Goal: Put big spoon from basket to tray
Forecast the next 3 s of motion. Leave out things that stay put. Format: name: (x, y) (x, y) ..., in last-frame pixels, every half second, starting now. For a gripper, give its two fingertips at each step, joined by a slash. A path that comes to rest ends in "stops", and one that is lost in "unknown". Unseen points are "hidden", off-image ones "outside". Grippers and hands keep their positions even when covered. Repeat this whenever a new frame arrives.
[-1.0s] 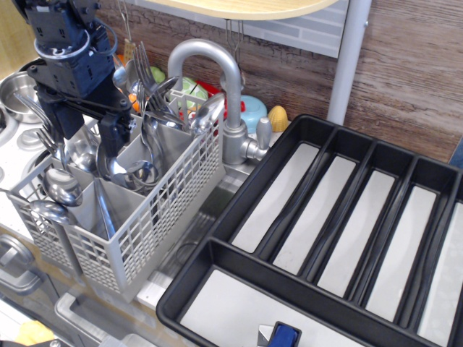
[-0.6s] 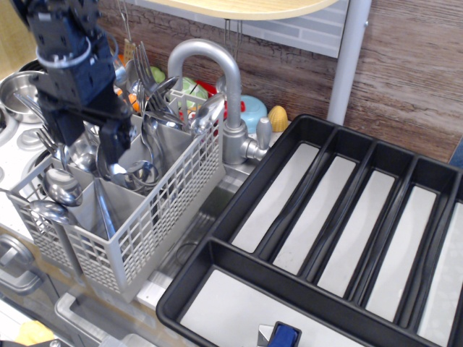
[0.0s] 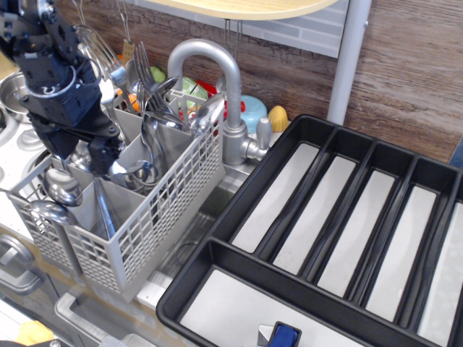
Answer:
big silver spoon: (130, 185) (131, 168) (132, 140) (173, 117) (276, 126) (310, 155) (313, 197)
black robot gripper: (64, 158)/(100, 174) (82, 139)/(99, 149) (94, 102)/(103, 107) (148, 53)/(158, 57) (246, 56)/(256, 59) (278, 100)/(288, 105) (284, 146)/(294, 151)

